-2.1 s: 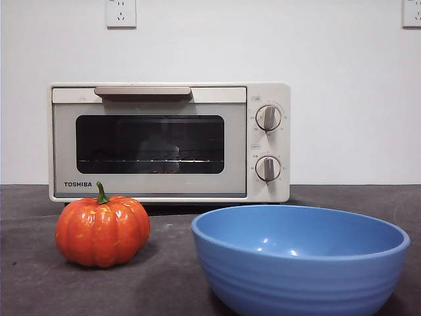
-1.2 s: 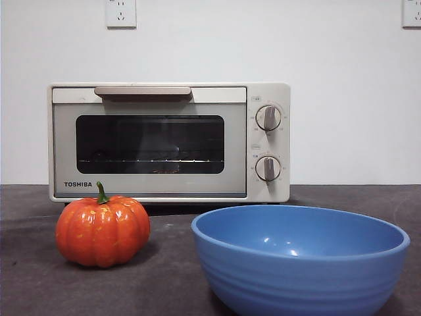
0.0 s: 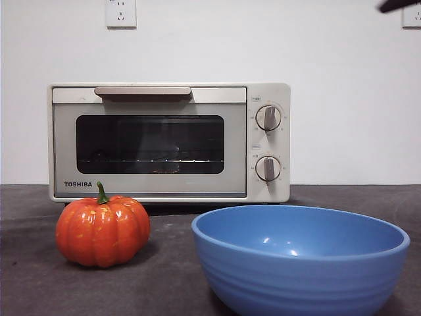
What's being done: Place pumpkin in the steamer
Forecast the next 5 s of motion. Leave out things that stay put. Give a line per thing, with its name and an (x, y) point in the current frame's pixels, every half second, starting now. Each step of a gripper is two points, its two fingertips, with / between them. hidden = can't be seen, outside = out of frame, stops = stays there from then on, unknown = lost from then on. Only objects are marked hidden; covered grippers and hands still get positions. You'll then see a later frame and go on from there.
orange pumpkin: (103, 230) (103, 230) (103, 230) (103, 230) (104, 230) (108, 227) (148, 97) (231, 118) (290, 233) (291, 249) (291, 249)
right gripper: (342, 0)/(380, 9) (156, 2)/(214, 23) (73, 106)/(142, 124) (54, 197)/(133, 187) (59, 229)/(137, 207) (65, 239)/(140, 212) (105, 96)/(180, 95) (190, 125)/(260, 119) (251, 258)/(312, 227) (246, 269)/(304, 234) (218, 95)/(284, 110)

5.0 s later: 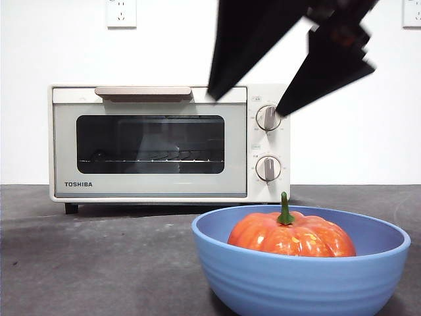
toaster oven door: (150, 142) (150, 142) (150, 142) (150, 142) (150, 142) (150, 142) (150, 142) (150, 142) (150, 142) (149, 142) (140, 151)
left gripper: outside outside outside outside (106, 31)/(109, 27) (128, 64)/(132, 59) (137, 80)/(140, 76) (136, 88)/(139, 85) (139, 89)/(143, 86) (146, 89)/(150, 85) (136, 117)/(141, 113)
right gripper: (213, 98)/(280, 114) (335, 18)/(381, 33) outside outside outside outside outside outside outside outside outside

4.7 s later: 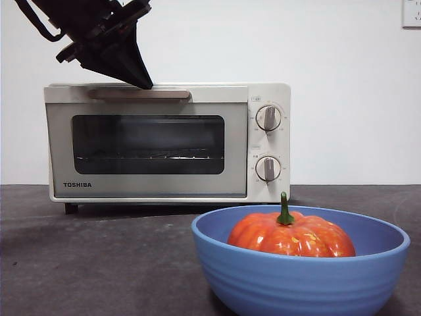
orange pumpkin: (291, 249) (291, 249) (291, 249) (291, 249) (291, 249) (291, 249) (291, 249) (291, 249) (282, 234) (248, 182) (183, 109)
blue bowl: (301, 262) (301, 262) (301, 262) (301, 262) (301, 262) (301, 262) (301, 262) (301, 262) (292, 249) (256, 198) (184, 115)
toaster oven door: (147, 142) (136, 157) (133, 165) (131, 179) (130, 212) stops
left gripper: (148, 90)/(152, 86) (128, 134)/(134, 130) (113, 149)/(119, 145) (103, 143)/(110, 139) (86, 81)/(92, 77) (20, 10)/(28, 5) outside outside outside outside outside
right gripper: outside outside outside outside outside (353, 102)/(408, 136) (349, 175)/(392, 192) (346, 231)/(374, 236) (347, 238)/(363, 238) (318, 189)/(329, 188) (243, 110)/(248, 110)

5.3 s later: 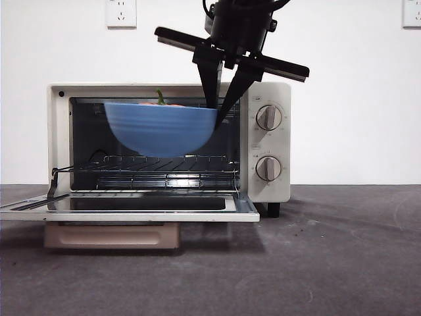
orange pumpkin: (161, 122) (177, 124) (180, 138) (181, 142) stops
blue bowl: (161, 129) (177, 132) (180, 144) stops
right gripper: (212, 126)/(216, 128) (219, 130)/(223, 132) (215, 142)/(223, 145) (212, 125)/(230, 130) (210, 86)/(236, 94) outside outside outside outside outside outside

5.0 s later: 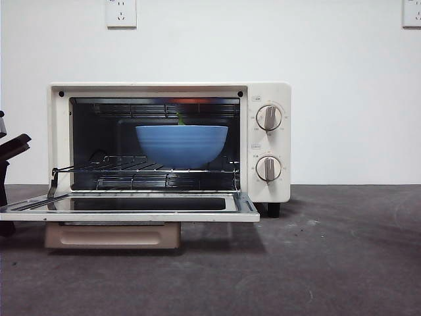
orange pumpkin: (181, 142) (186, 137) (188, 130) (189, 127) (189, 129) (189, 134) stops
blue bowl: (182, 147) (186, 142) (189, 135) (190, 132) (189, 134) (189, 140) stops
toaster oven door: (130, 212) (137, 198) (140, 171) (141, 150) (145, 145) (153, 142) stops
left gripper: (9, 236)/(14, 230) (22, 221)/(27, 215) (36, 199)/(40, 194) (47, 179)/(50, 174) (53, 161)/(56, 156) (65, 123)/(67, 118) (65, 43)/(67, 38) outside outside outside outside

